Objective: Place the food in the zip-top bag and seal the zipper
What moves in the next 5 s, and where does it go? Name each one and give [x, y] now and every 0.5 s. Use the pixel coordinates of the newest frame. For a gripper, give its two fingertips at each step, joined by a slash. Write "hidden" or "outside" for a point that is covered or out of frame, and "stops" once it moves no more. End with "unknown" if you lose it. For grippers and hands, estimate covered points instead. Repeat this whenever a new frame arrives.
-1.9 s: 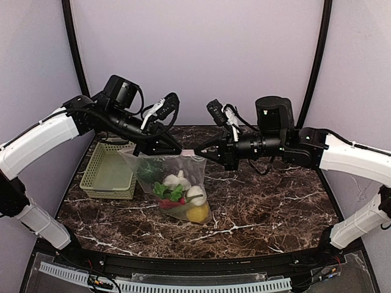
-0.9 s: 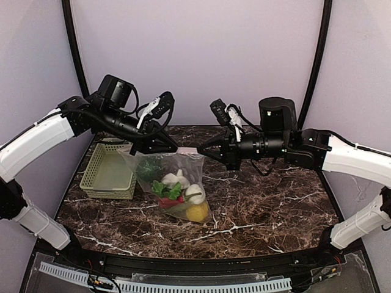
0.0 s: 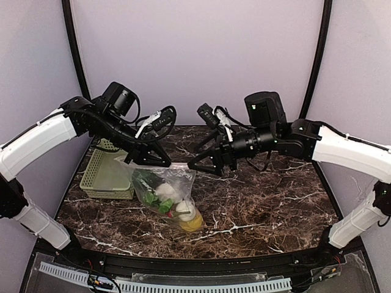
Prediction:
clear zip-top bag of toy food: [167, 190] [167, 190] [167, 190] [168, 190] [174, 185] [172, 182] [180, 184] [185, 188] stops
left gripper: [170, 165]/[171, 162] [170, 165]/[171, 162] [170, 165]/[171, 162] [172, 164]/[173, 161] [179, 153]/[180, 151] [180, 152]/[181, 150] [164, 152]/[163, 139] [148, 157]/[144, 140] [145, 160]/[138, 146] [147, 163]/[145, 152] [147, 163]/[148, 161]
right gripper: [188, 165]/[196, 148] [176, 173]/[182, 159] [171, 169]/[174, 161] [172, 166]/[173, 163] [181, 156]/[181, 153] [184, 155]/[185, 152] [196, 157]/[197, 155] [199, 162]/[199, 160] [199, 164]/[199, 162] [198, 163]/[198, 160] [196, 160]/[198, 155]

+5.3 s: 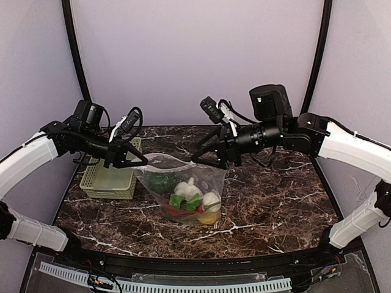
clear zip-top bag of toy food: [185, 188] [185, 189] [185, 189] [185, 188] [184, 187] [177, 186] stops
left gripper: [147, 164]/[148, 161] [147, 164]/[148, 161] [147, 162]/[148, 160] [148, 161]/[149, 159] [146, 159]/[147, 157] [140, 156]/[141, 153] [139, 156]/[141, 153] [139, 137]/[135, 126] [177, 162]/[178, 144] [186, 164]/[188, 156] [188, 162]/[189, 160]
right gripper: [191, 160]/[197, 146] [189, 169]/[192, 159] [191, 163]/[191, 161] [194, 163]/[194, 161] [197, 162]/[197, 160] [206, 163]/[211, 148] [202, 167]/[203, 162] stops

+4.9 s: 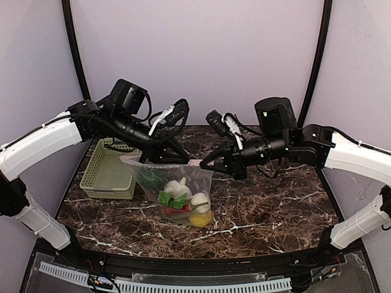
clear zip-top bag of toy food: [175, 187] [175, 187] [177, 186] [178, 185] [176, 184] [175, 184] [174, 189] [174, 193] [174, 197] [179, 197] [184, 197]
left gripper: [188, 162]/[189, 160] [188, 163]/[190, 161] [186, 161]/[188, 159] [185, 159]/[186, 156] [183, 156]/[184, 153] [179, 154]/[180, 151] [178, 157]/[180, 154] [178, 160]/[180, 158] [178, 163]/[180, 161] [182, 163]/[184, 161] [187, 163]/[189, 161]
right gripper: [200, 166]/[200, 164] [200, 167]/[200, 164] [204, 164]/[204, 162] [205, 163]/[205, 160] [205, 160]/[205, 158] [203, 160]/[204, 156] [194, 165]/[198, 157] [185, 171]/[193, 157] [179, 173]/[188, 159] [183, 173]/[187, 166] [189, 173]/[190, 170]

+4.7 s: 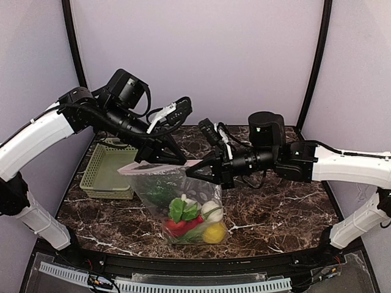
clear zip-top bag of toy food: [181, 197] [186, 197] [191, 195] [199, 194] [211, 192] [215, 191] [218, 189] [226, 187] [232, 189] stops
left gripper: [184, 164]/[186, 161] [189, 163]/[191, 161] [192, 161]/[194, 159] [181, 162]/[182, 160] [160, 163]/[162, 160] [166, 161]/[168, 158] [177, 157]/[179, 154] [165, 146]/[165, 144] [131, 145]/[128, 142] [104, 146]/[104, 142] [92, 148]/[96, 144]
right gripper: [186, 173]/[187, 170] [192, 172]/[193, 170] [197, 170]/[197, 168] [207, 169]/[207, 167] [221, 168]/[221, 166] [225, 163]/[225, 160] [226, 157]/[228, 154] [236, 150]/[242, 145] [262, 144]/[260, 140] [283, 152]/[280, 144] [294, 163]/[289, 149]

